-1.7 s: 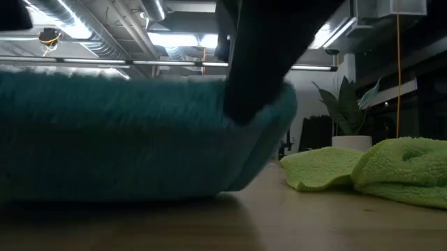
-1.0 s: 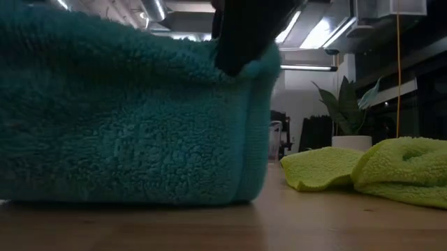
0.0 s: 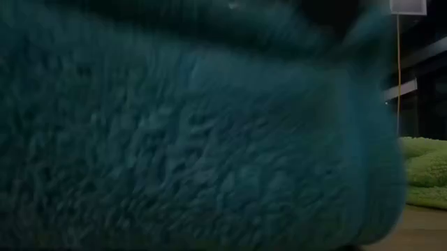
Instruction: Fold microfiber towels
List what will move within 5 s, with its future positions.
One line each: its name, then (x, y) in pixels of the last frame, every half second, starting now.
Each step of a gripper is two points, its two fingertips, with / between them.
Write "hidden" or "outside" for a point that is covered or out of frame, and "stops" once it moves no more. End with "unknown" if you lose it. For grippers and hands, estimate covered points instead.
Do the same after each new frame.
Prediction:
teal microfiber towel: (196, 125) (173, 168) (164, 185) stops
robot's left gripper: outside (38, 142)/(38, 142) (76, 142)/(76, 142) (54, 151)/(38, 150) (54, 103)/(34, 83) outside outside outside outside outside outside
robot's right gripper: (344, 38)/(341, 42) (293, 171)/(293, 172) (279, 189)/(275, 187) (281, 192)/(273, 187) (285, 145)/(276, 148) (301, 47)/(289, 65) outside outside outside/(28, 73) outside/(203, 5) outside

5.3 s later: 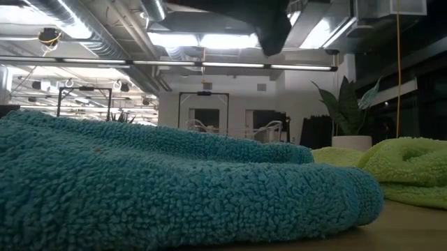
teal microfiber towel: (164, 185) (164, 185) (165, 186) (168, 192) (170, 194) (171, 195) (161, 186) (148, 174) (149, 170) (149, 166) (149, 166)
robot's right gripper: outside outside/(133, 40) (104, 38)/(122, 69) (105, 156)/(121, 159) (87, 71)/(104, 95) (85, 49)/(100, 76) (120, 188)/(124, 184) (132, 189)/(140, 184) (141, 169)/(141, 174) (152, 68)/(155, 83) (108, 65)/(117, 78)

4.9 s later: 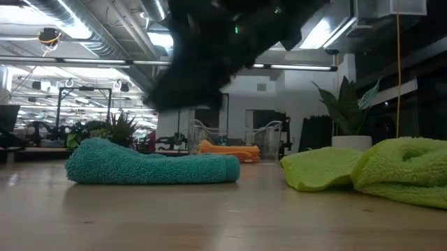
teal microfiber towel: (149, 166) (150, 168) (150, 169) (149, 168) (141, 169) (128, 172) (126, 176) stops
robot's left gripper: outside outside outside outside outside outside outside outside outside (37, 78)/(10, 49) (39, 96)/(18, 73)
robot's right gripper: (145, 100)/(153, 111) (69, 124)/(84, 129) (56, 162)/(73, 164) (133, 88)/(142, 94) (207, 150)/(213, 149) (195, 119)/(201, 138) (161, 57)/(173, 91) (166, 38)/(181, 81) (161, 51)/(172, 85) (167, 148)/(180, 164) (165, 152)/(178, 170)

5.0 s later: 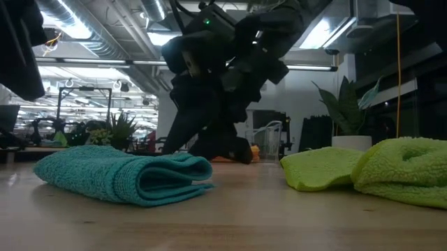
teal microfiber towel: (126, 176) (126, 176) (126, 176) (129, 176) (132, 176) (130, 178) (137, 176) (146, 173) (155, 171) (184, 140) (217, 103)
robot's left gripper: (39, 96)/(18, 73) (39, 97)/(18, 75) (20, 102)/outside (11, 187)/outside (77, 179)/(66, 187) (80, 178)/(71, 185) (79, 178)/(68, 185) (81, 177)/(71, 184) (4, 129)/outside outside outside
robot's right gripper: (165, 152)/(178, 170) (159, 146)/(182, 175) (133, 162)/(159, 198) (129, 169)/(157, 202) (121, 173)/(153, 209) (115, 176)/(152, 215) (110, 190)/(150, 228) (127, 208)/(130, 211) (152, 171)/(153, 172) (167, 106)/(168, 107) (219, 41)/(220, 42)

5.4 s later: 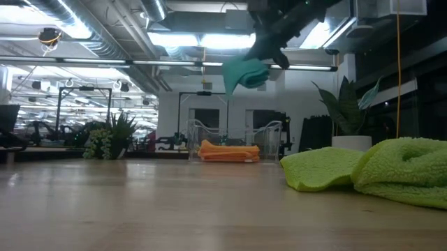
teal microfiber towel: (244, 73) (246, 89) (247, 105) (249, 121) (246, 120) (244, 119) (249, 124) (237, 126) (237, 135) (231, 136) (228, 139)
robot's left gripper: outside outside (68, 63)/(78, 45) (98, 71)/(112, 57) (98, 71)/(112, 57) (98, 71)/(112, 57) (98, 71)/(112, 57) (97, 71)/(111, 57) (96, 70)/(110, 55) (89, 66)/(102, 49) (90, 65)/(104, 47)
robot's right gripper: (244, 62)/(245, 62) (252, 74)/(252, 75) (241, 87)/(241, 87) (250, 106)/(250, 107) (244, 107)/(244, 107) (245, 107)/(245, 107) (248, 112)/(248, 112) (239, 116)/(239, 116) (238, 126)/(238, 126) (229, 125)/(229, 125) (231, 133)/(229, 134)

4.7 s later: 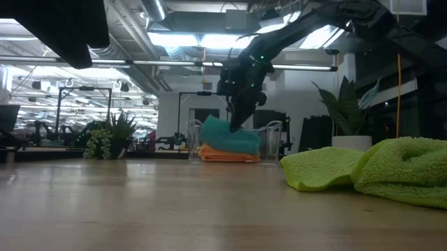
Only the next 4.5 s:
robot's left gripper: (90, 66)/(103, 48) (90, 65)/(104, 48) (95, 65)/(109, 48) (96, 65)/(110, 49) (97, 65)/(110, 48) (100, 65)/(106, 50) (146, 50)/(139, 29) (249, 50)/(251, 33) (301, 155)/(310, 151) (326, 148)/(340, 143)
robot's right gripper: (231, 131)/(230, 131) (231, 134)/(229, 134) (214, 117)/(214, 120) (212, 140)/(212, 140) (213, 125)/(213, 127) (239, 79)/(242, 88) (290, 19)/(293, 33) (367, 34)/(375, 50) (405, 47)/(414, 64) (404, 45)/(413, 63)

